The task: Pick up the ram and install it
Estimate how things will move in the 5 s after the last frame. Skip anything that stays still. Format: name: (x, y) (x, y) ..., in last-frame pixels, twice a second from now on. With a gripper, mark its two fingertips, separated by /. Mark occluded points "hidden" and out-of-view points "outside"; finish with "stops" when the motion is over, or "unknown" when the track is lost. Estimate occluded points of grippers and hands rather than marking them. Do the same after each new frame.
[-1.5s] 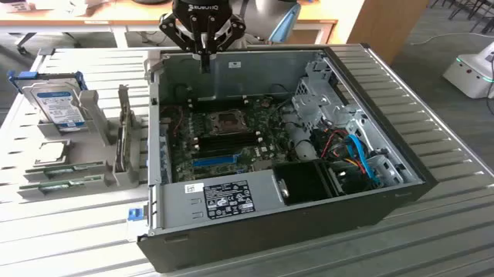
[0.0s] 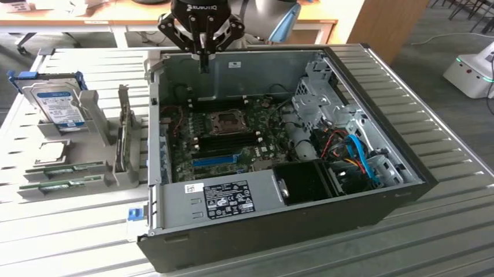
black Robotiq gripper: (202, 73)/(207, 73) (198, 73)/(202, 73) (193, 74)/(198, 74) (187, 74)/(192, 74) (180, 75)/(185, 75) (174, 75)/(178, 75) (167, 76)/(171, 76) (159, 76)/(164, 76) (151, 77)/(157, 77) (143, 77)/(149, 77) (135, 78)/(141, 77)

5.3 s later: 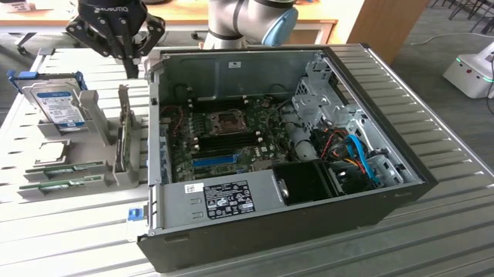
black Robotiq gripper: (130, 78)/(136, 78) (119, 79)/(125, 79) (110, 80)/(116, 80) (100, 81)/(107, 80) (91, 81)/(97, 81) (81, 82)/(87, 82) (72, 83)/(78, 82) (63, 83)/(70, 83) (54, 84)/(61, 83) (45, 85)/(52, 84) (36, 85)/(43, 85)

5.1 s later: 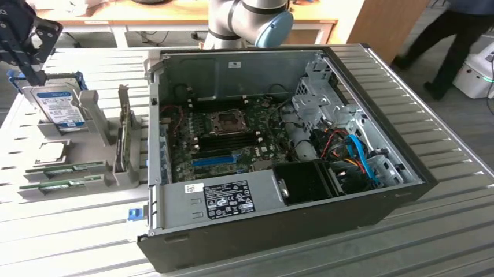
black Robotiq gripper: (34, 85)/(41, 85) (25, 87)/(32, 86) (19, 88)/(26, 87) (17, 89)/(24, 88) (16, 90)/(23, 89) (14, 90)/(21, 90) stops

